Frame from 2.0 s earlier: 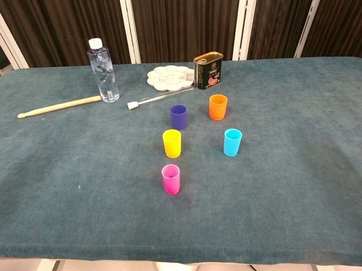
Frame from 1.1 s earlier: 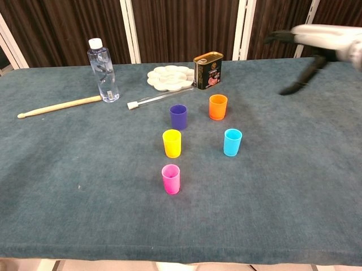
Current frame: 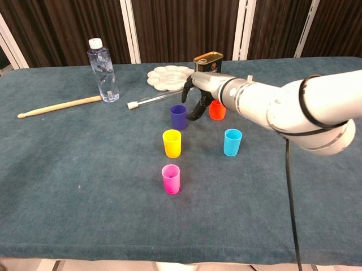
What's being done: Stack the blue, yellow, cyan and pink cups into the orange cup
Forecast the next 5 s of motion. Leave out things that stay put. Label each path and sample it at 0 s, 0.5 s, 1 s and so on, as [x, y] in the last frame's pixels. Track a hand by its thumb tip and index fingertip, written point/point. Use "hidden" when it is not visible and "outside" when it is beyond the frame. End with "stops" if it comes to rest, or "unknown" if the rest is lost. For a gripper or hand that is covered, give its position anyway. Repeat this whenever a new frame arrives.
dark blue cup: [179, 117] [179, 117] [181, 117] [189, 107] [211, 86] [218, 107] hidden [218, 107] hidden [218, 107] [218, 107]
yellow cup: [172, 143] [172, 143] [172, 143] [172, 143] [172, 143] [172, 143] [172, 143] [172, 143] [172, 135] [205, 96] [223, 82]
right robot hand: [187, 117]/[183, 102] [176, 123]/[173, 107] [179, 121]/[176, 106] [187, 112]/[185, 97] [209, 89]/[206, 71] [216, 100]/[211, 78] [186, 125]/[169, 89] [178, 151]/[165, 130] [174, 140]/[167, 122] [205, 100]/[204, 82] [223, 86]/[223, 69]

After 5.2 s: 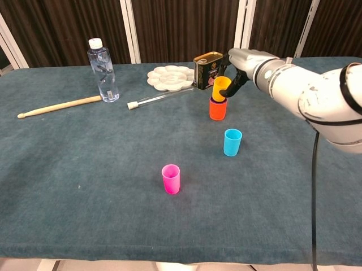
yellow cup: [221, 89] [217, 98] [218, 106] stops
cyan cup: [232, 142] [232, 142] [232, 142] [232, 142] [230, 117] [227, 90] [220, 85] [218, 103] stops
right robot hand: [220, 92]/[220, 77] [225, 109]/[216, 87] [242, 128]/[218, 94] [239, 145]/[223, 125] [233, 122]/[224, 105] [226, 94]/[223, 78] [217, 87]/[215, 71] [211, 97]/[206, 72] [198, 134]/[183, 99] [188, 176]/[168, 149] [179, 184]/[167, 165]

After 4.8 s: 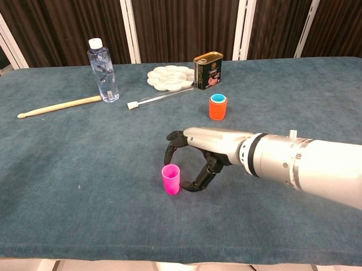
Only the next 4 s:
pink cup: [171, 179] [171, 179] [168, 181] [168, 171] [176, 116] [227, 79] [221, 88] [217, 97] [218, 104]
right robot hand: [180, 185]/[166, 164] [176, 182]/[169, 167] [173, 186]/[165, 169] [173, 177]/[167, 159] [180, 123]/[176, 103] [227, 84]/[229, 69] [221, 92]/[223, 78] [219, 99]/[220, 81] [220, 104]/[219, 79]

